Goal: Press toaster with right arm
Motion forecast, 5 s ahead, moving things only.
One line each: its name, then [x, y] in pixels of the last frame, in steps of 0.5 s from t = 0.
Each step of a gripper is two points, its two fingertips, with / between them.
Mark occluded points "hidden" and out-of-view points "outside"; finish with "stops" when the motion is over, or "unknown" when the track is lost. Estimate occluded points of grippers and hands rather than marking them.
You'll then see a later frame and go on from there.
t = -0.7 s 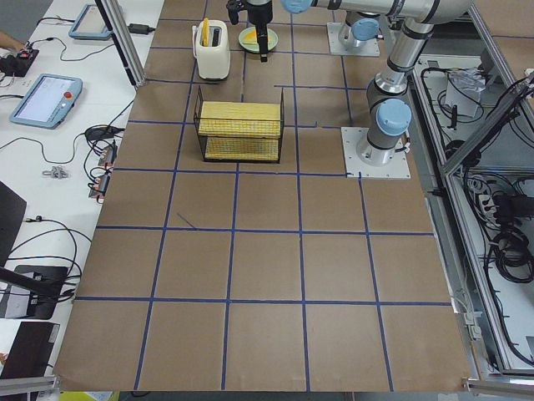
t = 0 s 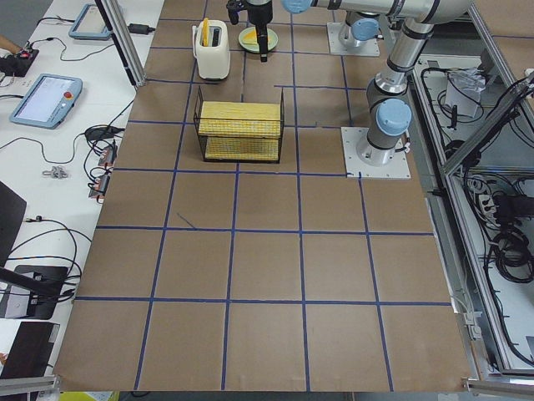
left gripper: outside outside outside outside [219, 6]/[219, 4] [215, 11]/[215, 10] [214, 14]/[214, 13] [214, 17]/[214, 16] [213, 21]/[213, 19] [213, 24]/[213, 23] [212, 27]/[212, 25]

